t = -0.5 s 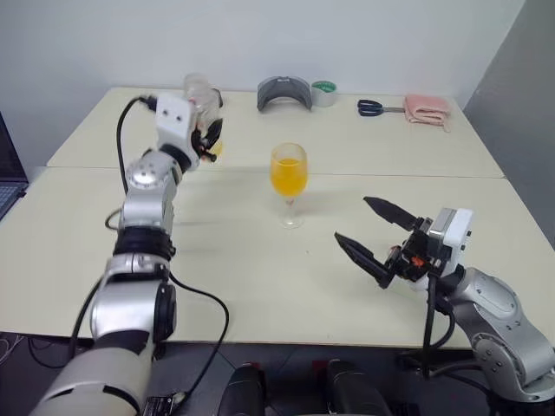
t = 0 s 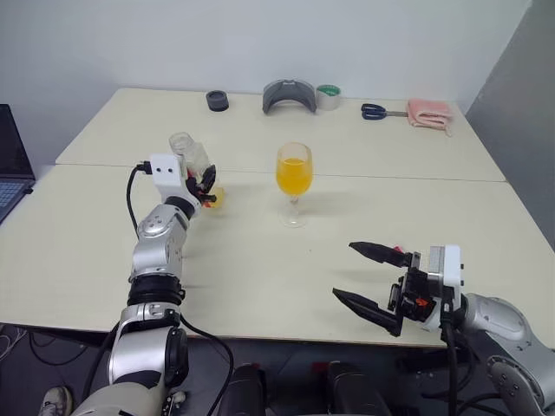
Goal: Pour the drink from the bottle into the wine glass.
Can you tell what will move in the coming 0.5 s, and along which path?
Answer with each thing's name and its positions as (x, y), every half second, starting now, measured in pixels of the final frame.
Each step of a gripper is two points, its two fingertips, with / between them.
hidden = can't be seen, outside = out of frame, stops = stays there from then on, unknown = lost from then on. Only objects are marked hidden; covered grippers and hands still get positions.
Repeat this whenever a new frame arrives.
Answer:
left gripper: (182, 166)/(213, 165) (180, 178)/(221, 178)

